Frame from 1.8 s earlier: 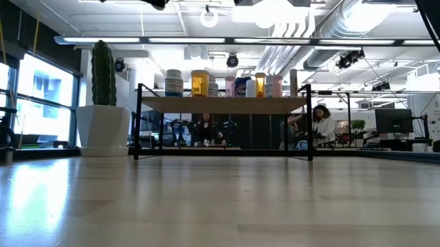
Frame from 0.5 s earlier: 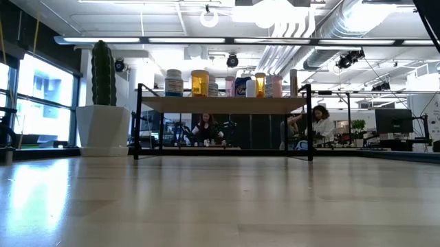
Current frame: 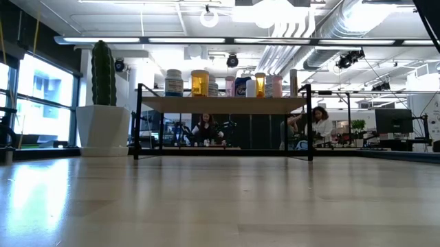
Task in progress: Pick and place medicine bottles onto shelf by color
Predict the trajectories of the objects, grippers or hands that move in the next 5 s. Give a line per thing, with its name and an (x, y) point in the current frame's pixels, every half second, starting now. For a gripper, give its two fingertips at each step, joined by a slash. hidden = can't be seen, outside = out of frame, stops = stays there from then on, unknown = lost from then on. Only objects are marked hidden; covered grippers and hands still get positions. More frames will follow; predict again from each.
robot's right gripper: outside outside outside outside outside (200, 4)/(203, 11) outside/(199, 3) outside outside outside outside

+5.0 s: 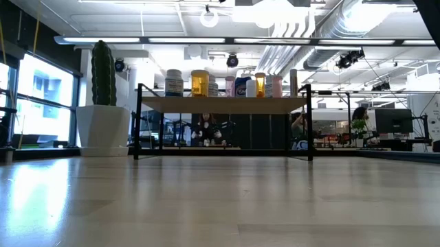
small pale yellow medicine bottle: hidden hidden hidden (157, 20) (165, 53) (173, 81) (174, 86) stops
robot's left gripper: outside outside outside (164, 17)/(166, 12) (168, 49)/(171, 46) (176, 73)/(180, 71) (178, 80)/(182, 80) (177, 81)/(181, 80) (175, 82)/(183, 81) (173, 83)/(181, 80) (170, 81)/(179, 79)

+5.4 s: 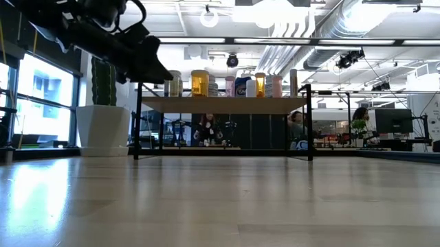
robot's left gripper: (165, 82)/(173, 79) (156, 55)/(159, 44) (130, 25)/(125, 10) (115, 42)/(105, 26) (114, 63)/(104, 48) stops
robot's right gripper: outside outside outside outside outside outside outside (313, 1)/(311, 20) (340, 13)/(328, 32) (360, 8)/(344, 27) (347, 39)/(339, 53)

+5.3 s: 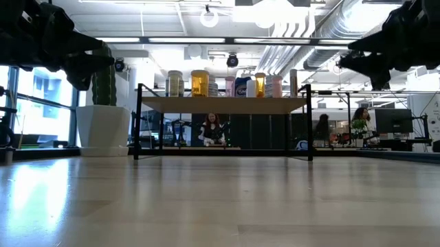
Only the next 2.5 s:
robot's right gripper: (346, 48)/(339, 62) (348, 60)/(341, 74) stops

